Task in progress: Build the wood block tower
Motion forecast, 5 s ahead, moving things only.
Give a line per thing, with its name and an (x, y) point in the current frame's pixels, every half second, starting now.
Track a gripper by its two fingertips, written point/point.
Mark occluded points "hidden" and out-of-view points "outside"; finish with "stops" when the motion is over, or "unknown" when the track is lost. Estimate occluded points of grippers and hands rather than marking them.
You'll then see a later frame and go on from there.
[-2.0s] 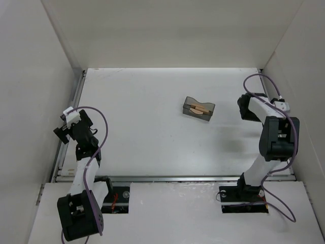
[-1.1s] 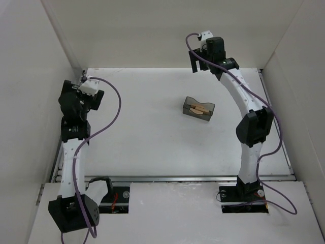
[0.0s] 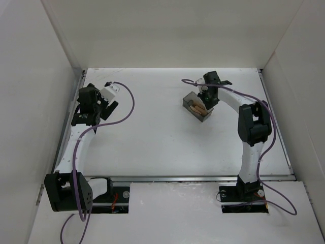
smoky transparent plastic bin: (198, 107) (201, 96) (192, 103) (194, 103) (194, 103) (196, 103) (204, 101) (209, 101) (214, 102) (219, 106) (219, 106)
wood block: (195, 110) (200, 98) hidden (184, 105) (184, 105) (182, 107) stops
wood block: (201, 110) (203, 100) hidden (194, 106) (194, 106) (196, 106) (201, 106) (194, 112) stops
robot's left gripper: (88, 96)/(105, 108) (92, 95)/(109, 108) (95, 95)/(111, 108) (96, 95)/(112, 108) (97, 96)/(113, 108) stops
robot's right gripper: (208, 109)/(209, 108) (214, 96)/(214, 96) (198, 105)/(205, 99) (192, 92)/(207, 86) (189, 100)/(202, 96) (194, 100)/(201, 98) (202, 97)/(210, 94) (206, 97)/(213, 95) (218, 99)/(225, 100) (221, 101)/(232, 107) (200, 98)/(212, 97)

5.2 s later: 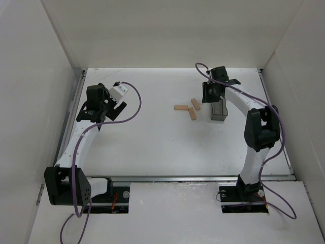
wood block: (181, 108) (181, 108) (181, 108) (181, 108) (178, 98) (172, 87) (165, 91) (160, 97) (160, 98) (159, 100) (157, 102)
robot's left gripper: (99, 97)/(115, 110) (100, 97)/(115, 109) (103, 99)/(118, 112) (103, 96)/(119, 108) (107, 93)/(122, 105) (140, 83)/(147, 98) (157, 89)/(159, 104) (157, 89)/(159, 101) (156, 93)/(158, 101) (157, 95)/(158, 104) (157, 99)/(158, 105)
robot's right gripper: (203, 102)/(208, 102) (210, 109)/(215, 109) (179, 109)/(190, 104) (177, 110)/(187, 103) (178, 110)/(181, 107) (170, 86)/(173, 83) (164, 97)/(166, 93) (160, 101)/(162, 97) (159, 104)/(161, 99) (159, 105)/(160, 101) (157, 106)/(159, 102)

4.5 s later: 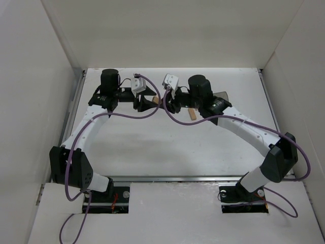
wood block: (158, 101) (157, 102) (155, 103) (151, 106) (155, 118) (157, 121) stops
robot's left gripper: (157, 95)/(158, 104) (157, 99)/(158, 105) (156, 100)/(157, 104) (150, 104)/(151, 108) (155, 115)/(156, 120) (154, 115)/(155, 119) (157, 116)/(157, 120) (157, 117)/(157, 121) (157, 117)/(158, 123) (152, 118)/(153, 126) (143, 107)/(144, 116)
robot's right gripper: (158, 106)/(160, 101) (157, 106)/(159, 102) (153, 115)/(159, 100) (171, 115)/(181, 104) (188, 108)/(203, 102) (193, 103)/(209, 98) (193, 103)/(209, 98) (193, 105)/(209, 100) (193, 106)/(208, 100) (189, 108)/(204, 102) (189, 115)/(199, 112)

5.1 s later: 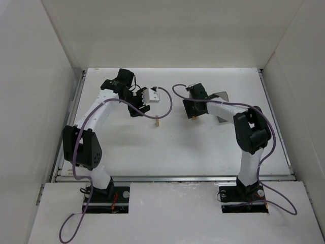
wood block: (192, 113) (192, 113) (180, 101) (172, 106) (170, 108) (169, 109) (170, 108) (169, 106) (171, 108) (169, 116) (169, 119)
robot's left gripper: (143, 105)/(144, 115) (143, 86)/(148, 100) (152, 81)/(157, 99) (165, 94)/(164, 110) (169, 101)/(167, 112) (169, 101)/(168, 112) (169, 104)/(168, 110) (168, 102)/(168, 107) (168, 105)/(169, 109) (169, 114)/(170, 118) (170, 117)/(171, 121)
robot's right gripper: (189, 116)/(199, 113) (191, 116)/(195, 115) (180, 105)/(183, 102) (173, 110)/(175, 105) (171, 112)/(172, 107) (170, 113)/(171, 108) (170, 113)/(171, 108) (169, 115)/(175, 99) (193, 114)/(205, 100) (207, 113)/(222, 98) (205, 115)/(219, 99)

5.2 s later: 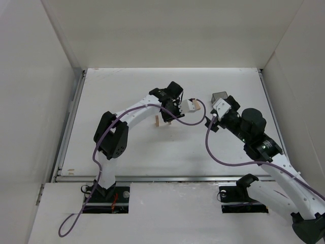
robot's left gripper: (169, 117)/(170, 121) (170, 118)/(171, 122) (169, 120)/(170, 124) (169, 121)/(169, 127) (169, 120)/(170, 128) (171, 114)/(172, 128) (164, 103)/(167, 120) (156, 86)/(162, 102) (155, 109)/(157, 122) (157, 110)/(158, 123) (159, 114)/(159, 121)
robot's right gripper: (205, 115)/(218, 99) (204, 116)/(217, 100) (204, 116)/(217, 100) (204, 115)/(217, 99) (205, 115)/(218, 99) (204, 115)/(217, 100) (201, 115)/(213, 99) (198, 112)/(211, 96) stops

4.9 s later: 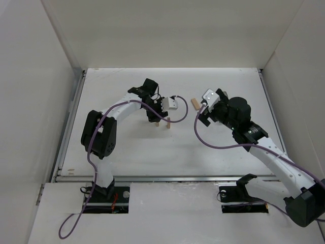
wood block: (196, 104) (196, 104) (196, 104) (196, 104) (196, 104) (196, 104) (196, 104) (196, 104) (196, 104) (195, 104) (187, 97)
robot's left gripper: (159, 114)/(159, 121) (158, 115)/(159, 122) (159, 118)/(159, 121) (159, 120)/(159, 123) (159, 119)/(159, 124) (158, 116)/(159, 128) (159, 112)/(158, 127) (154, 104)/(155, 122) (135, 100)/(144, 115) (125, 98)/(139, 109) (120, 98)/(136, 106)
robot's right gripper: (197, 112)/(209, 96) (197, 112)/(209, 96) (197, 112)/(210, 96) (198, 111)/(210, 96) (198, 111)/(210, 96) (198, 111)/(210, 96) (195, 94)/(210, 81) (186, 87)/(200, 79) (187, 107)/(198, 101) (193, 107)/(196, 105) (192, 106)/(194, 103)

